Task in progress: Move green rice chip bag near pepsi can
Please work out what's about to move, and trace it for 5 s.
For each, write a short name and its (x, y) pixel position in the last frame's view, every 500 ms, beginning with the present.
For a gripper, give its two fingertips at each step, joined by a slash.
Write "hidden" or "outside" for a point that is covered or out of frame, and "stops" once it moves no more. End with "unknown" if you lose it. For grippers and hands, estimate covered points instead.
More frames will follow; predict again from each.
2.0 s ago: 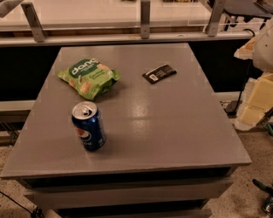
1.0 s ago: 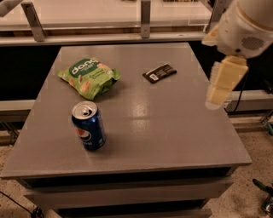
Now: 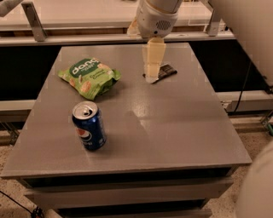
robot gripper: (151, 80)/(128, 32) (133, 82)/(108, 36) (129, 80)/(102, 37) (123, 80)/(94, 41) (122, 84)/(91, 47) (118, 90)/(87, 55) (117, 90)/(86, 55) (117, 94)/(85, 59) (117, 97)/(84, 63) (112, 95)/(86, 65) (107, 92)/(87, 68)

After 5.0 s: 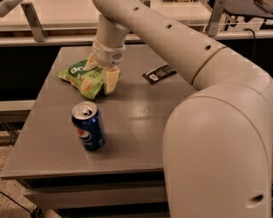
green rice chip bag: (89, 78) (88, 77) (86, 75) (86, 74) (87, 69) (87, 66) (88, 63) (90, 60) (92, 55) (94, 48) (95, 43)
robot gripper: (107, 92)/(87, 68) (104, 89)/(87, 68) (102, 87)/(87, 67) (102, 83)/(88, 65) (100, 72)/(90, 59) (99, 67)/(90, 54) (98, 63)/(90, 51) (99, 59)/(90, 47) (100, 52)/(91, 41) (101, 45)/(92, 34) (102, 39)/(93, 29)

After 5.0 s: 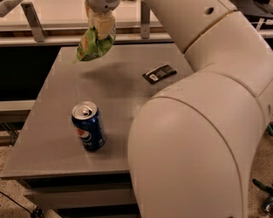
green rice chip bag: (95, 43) (95, 41) (95, 41) (96, 41) (99, 43) (97, 48) (96, 51) (95, 52) (96, 54) (100, 64) (104, 74)
robot gripper: (102, 39)/(93, 29) (101, 36)/(92, 26) (101, 35)/(92, 26) (101, 36)/(93, 27) (102, 40)/(93, 30) (99, 45)/(91, 35) (96, 49)/(89, 38) (95, 51)/(88, 40) (96, 54)/(89, 43) (102, 63)/(95, 52) (108, 72)/(101, 60)

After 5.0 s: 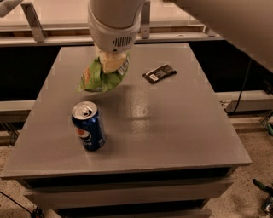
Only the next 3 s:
green rice chip bag: (104, 74) (106, 79) (106, 84) (107, 87) (107, 90) (107, 94) (109, 103)
robot gripper: (108, 72)/(101, 60) (110, 77)/(104, 65) (113, 81)/(105, 69) (115, 85)/(107, 73) (116, 89)/(108, 77) (120, 95)/(106, 70) (131, 113)/(97, 47)

